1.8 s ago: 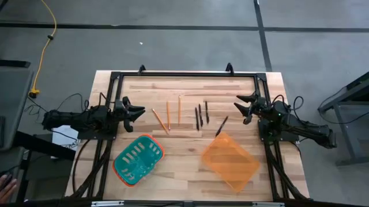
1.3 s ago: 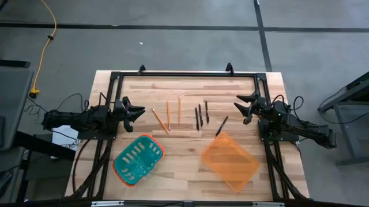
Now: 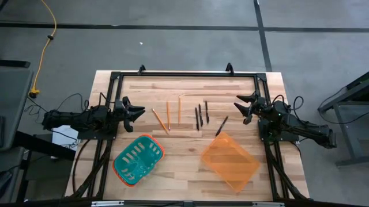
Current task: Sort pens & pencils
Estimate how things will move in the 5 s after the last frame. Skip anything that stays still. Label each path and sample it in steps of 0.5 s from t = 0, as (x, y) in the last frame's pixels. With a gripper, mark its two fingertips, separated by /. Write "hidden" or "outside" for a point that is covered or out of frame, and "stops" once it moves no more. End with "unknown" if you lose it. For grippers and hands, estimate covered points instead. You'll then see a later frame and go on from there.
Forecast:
robot's right gripper: (234, 103)/(236, 97) (234, 103)/(236, 97) (235, 102)/(237, 96) (243, 92)/(246, 86) (232, 90)/(236, 85) (218, 95)/(222, 92) (208, 101)/(212, 98) (204, 112)/(208, 108) (204, 113)/(208, 109) (203, 113)/(207, 110) (204, 115)/(206, 113)

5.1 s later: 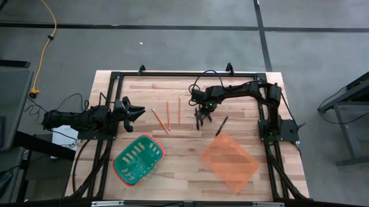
black pen: (208, 112) (209, 110) (210, 111) (213, 121) (220, 136) (226, 150) (227, 157) stops
robot's right gripper: (205, 115)/(206, 113) (209, 112)/(209, 112) (207, 111)/(207, 111) (211, 126)/(211, 126) (226, 150)/(226, 150) (226, 157)/(226, 157) (226, 159)/(228, 157) (212, 144)/(214, 141) (200, 124)/(203, 120) (199, 120)/(203, 116) (199, 120)/(203, 116)

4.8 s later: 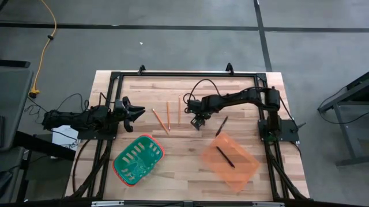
black pen: hidden (201, 115) (201, 114) (204, 113) (210, 127) hidden hidden (227, 167) (224, 167) (220, 165) (220, 164)
robot's right gripper: (199, 120)/(203, 116) (200, 118)/(202, 117) (203, 115)/(203, 115) (205, 115)/(205, 115) (214, 131)/(214, 131) (221, 146)/(221, 146) (225, 156)/(225, 155) (236, 162)/(236, 162) (234, 164)/(234, 164) (233, 165)/(234, 164) (231, 165)/(234, 161)

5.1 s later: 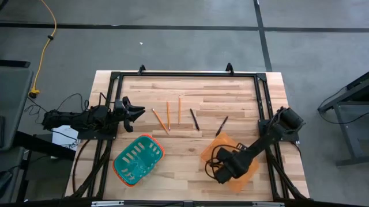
robot's right gripper: (231, 164)/(233, 160) (215, 158)/(217, 153) (200, 123)/(202, 118) (189, 113)/(192, 108) (181, 115)/(181, 108) (191, 110)/(191, 104) (191, 116)/(190, 110) (195, 107)/(196, 102) (193, 111)/(196, 107) (193, 117)/(196, 113) (191, 121)/(194, 118)

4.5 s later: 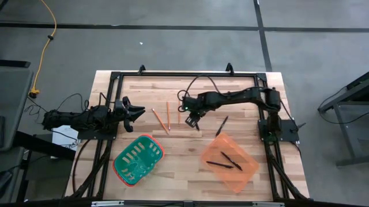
black pen: (195, 120) (195, 120) (195, 120) (195, 120) (196, 120) (199, 119) (203, 121) (210, 132) (220, 145) (224, 149) (227, 151)
robot's right gripper: (193, 117)/(196, 113) (191, 121)/(194, 118) (193, 121)/(195, 118) (193, 122)/(196, 119) (195, 122)/(196, 121) (196, 120)/(196, 120) (198, 120)/(198, 120) (204, 131)/(204, 130) (215, 144)/(215, 144) (226, 153)/(226, 153) (225, 158)/(226, 157)

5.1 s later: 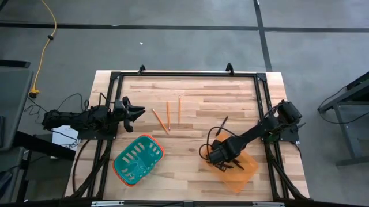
robot's right gripper: (225, 158)/(226, 156) (223, 154)/(225, 149) (216, 137)/(216, 132) (221, 117)/(221, 112) (228, 105)/(229, 100) (224, 110)/(226, 107) (221, 120)/(225, 119) (221, 121)/(226, 120) (222, 124)/(226, 123) (222, 124)/(226, 123) (220, 121)/(224, 120)

